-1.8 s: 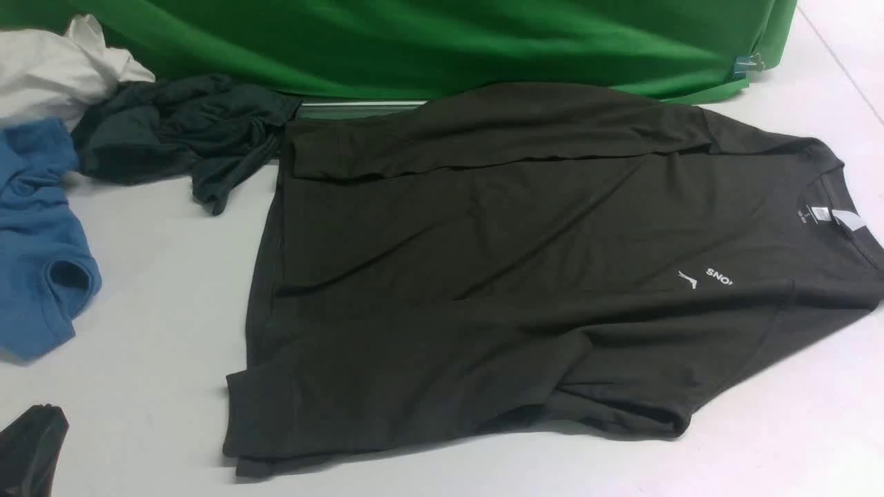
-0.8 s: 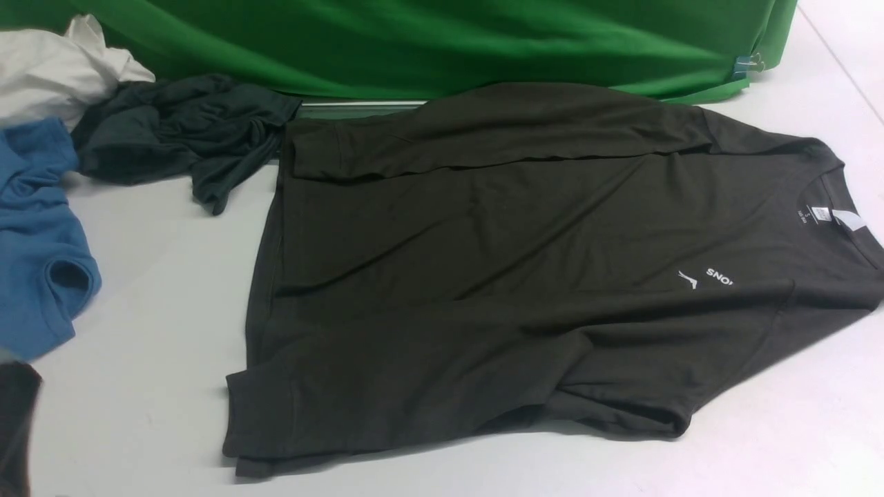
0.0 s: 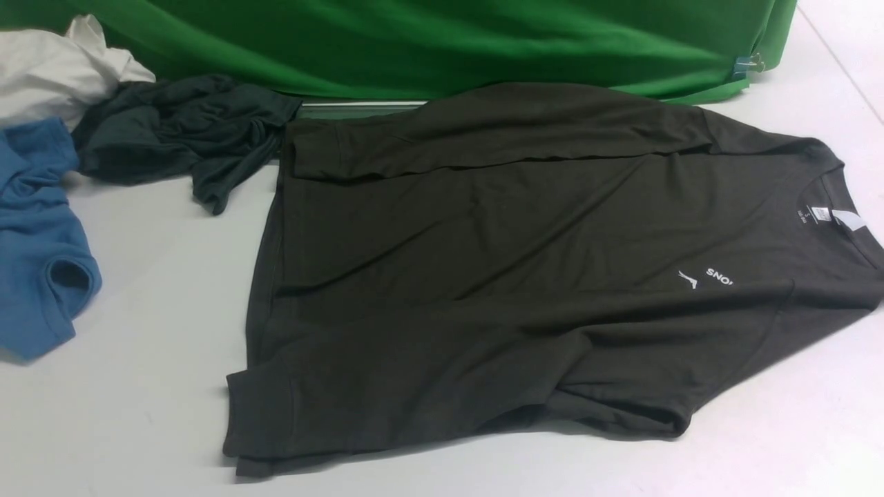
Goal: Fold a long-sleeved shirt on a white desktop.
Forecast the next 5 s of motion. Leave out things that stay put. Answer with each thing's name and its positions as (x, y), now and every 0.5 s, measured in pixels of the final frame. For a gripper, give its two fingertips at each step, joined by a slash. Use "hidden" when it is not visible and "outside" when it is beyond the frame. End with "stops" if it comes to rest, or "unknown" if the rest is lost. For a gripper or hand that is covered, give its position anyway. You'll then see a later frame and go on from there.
robot's left gripper: outside outside (195, 277)/(202, 276) (222, 365)/(264, 364) (247, 380)/(258, 380) (250, 322)/(254, 322) (256, 187)/(259, 187) (253, 188)/(281, 186) (296, 181)/(341, 163) (299, 175)/(340, 157) (287, 162)/(328, 145)
robot's right gripper: outside outside (754, 125)/(786, 106) (691, 167)/(721, 152) (690, 169)/(720, 152) (690, 164)/(719, 146) (687, 129)/(717, 112) (666, 129)/(696, 112) (643, 94)/(674, 79) (644, 86)/(674, 72) (644, 86)/(674, 72)

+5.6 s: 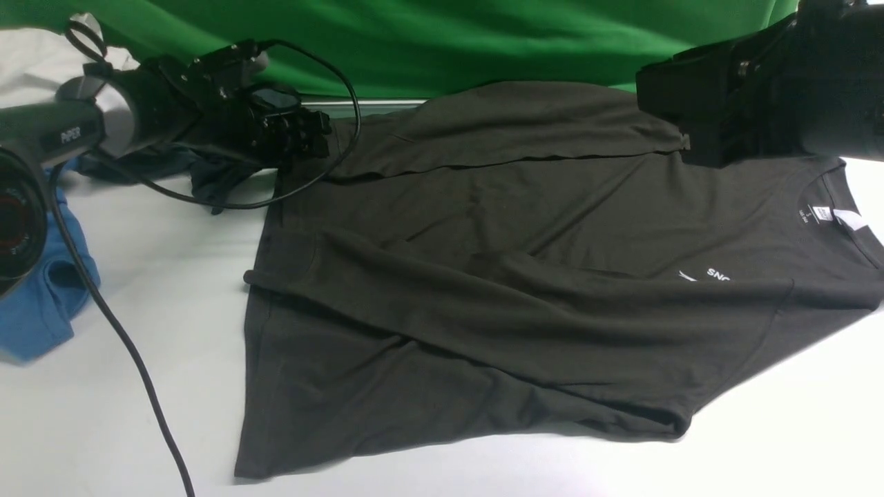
dark long-sleeved shirt: (535, 271) (535, 271) (535, 272) (535, 275) (535, 276) (535, 276) (535, 276) (531, 282) (527, 290) (522, 297) (524, 304)
robot's left gripper: (294, 157)/(327, 149) (311, 163)/(320, 162) (322, 138)/(325, 137) (287, 157)/(291, 156) (299, 271)/(305, 269) (192, 336)/(252, 331) (220, 467)/(284, 444) (298, 447)/(318, 439) (250, 446)/(253, 445) (240, 438)/(244, 437) (239, 436)/(242, 435)
robot's right gripper: (644, 86)/(674, 72) (644, 86)/(674, 72) (644, 90)/(674, 76) (653, 157)/(682, 142) (661, 182)/(689, 167) (667, 189)/(704, 168) (665, 188)/(704, 167) (712, 386)/(738, 353) (723, 450)/(723, 393) (668, 470)/(660, 414) (637, 463)/(635, 452)

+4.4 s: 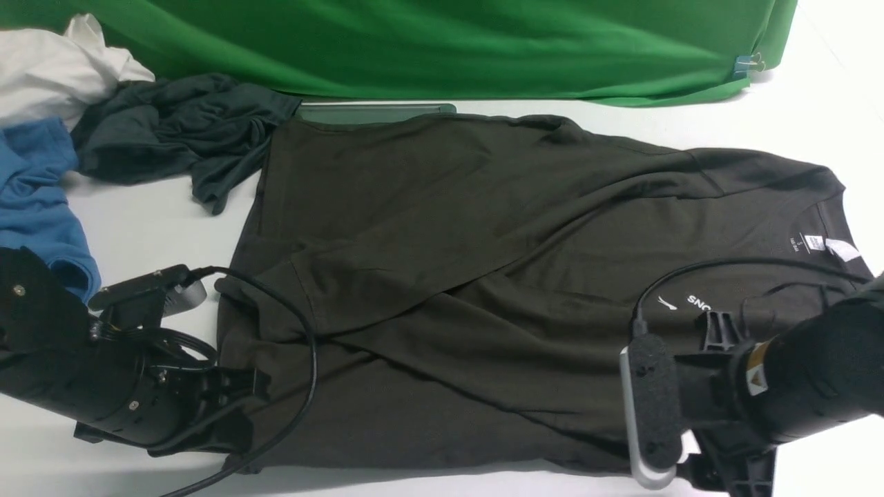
dark long-sleeved shirt: (522, 297) (522, 297) (532, 334) (535, 301) (538, 269) (536, 258) (532, 261) (532, 259) (533, 258) (534, 258) (572, 238)
robot's left gripper: (240, 438)/(244, 438) (240, 435)/(243, 435) (217, 452)/(220, 452) (201, 373)/(204, 372) (269, 158)/(274, 157) (263, 151)/(319, 140) (199, 319)/(267, 291) (223, 316)/(279, 281) (227, 317)/(232, 314) (189, 261)/(194, 259) (415, 32)/(420, 29)
robot's right gripper: (679, 468)/(671, 411) (639, 465)/(635, 436) outside (696, 375)/(697, 369) (630, 157)/(632, 153) (569, 172)/(614, 131) (656, 134)/(717, 118) (645, 150)/(704, 133) (696, 180)/(726, 171) (848, 158)/(851, 157) outside

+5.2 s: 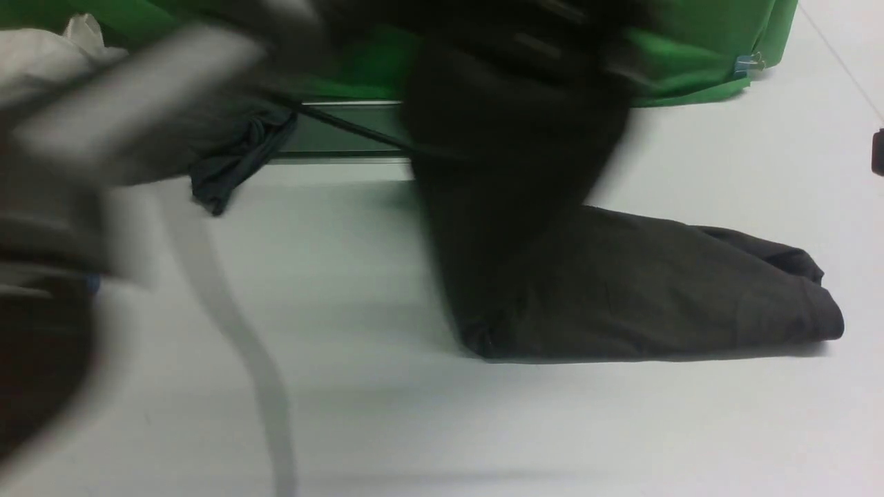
dark long-sleeved shirt: (587, 231) (670, 279) (670, 279) (660, 283) (638, 288) (568, 295) (498, 301) (440, 306) (431, 302) stops
robot's left gripper: (662, 82)/(669, 81) (814, 272)/(877, 280) (495, 164)/(568, 172) (495, 302)/(560, 303) (466, 314)/(479, 315) (304, 366)/(318, 366) (292, 360)/(306, 361) (284, 345)/(297, 348) (276, 340)/(289, 344) stops
robot's right gripper: outside outside outside (831, 149)/(872, 135) (742, 159)/(797, 142) (660, 223)/(708, 205) (565, 209)/(599, 187) (570, 239)/(572, 238) (622, 206)/(624, 205) (501, 187)/(535, 183) (473, 227)/(500, 224)

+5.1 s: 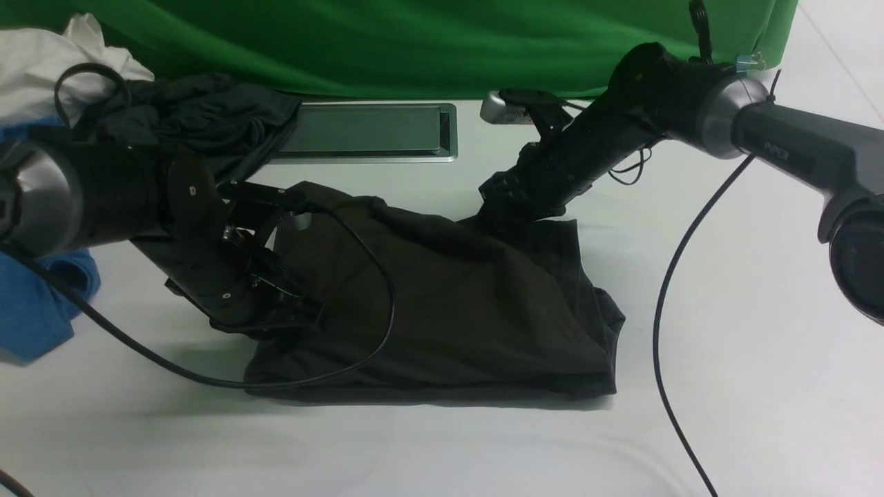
robot's left gripper: (276, 339)/(289, 343) (276, 339)/(289, 343) (274, 339)/(290, 344) (194, 277)/(272, 286) (189, 162)/(259, 169) (67, 446)/(70, 447) outside outside (49, 433)/(52, 433) (68, 427)/(71, 427) (68, 426)/(71, 427)
robot's right gripper: (478, 229)/(498, 227) (513, 189)/(515, 189) (558, 174)/(560, 172) (622, 60)/(654, 49) (752, 5)/outside outside outside outside outside stops

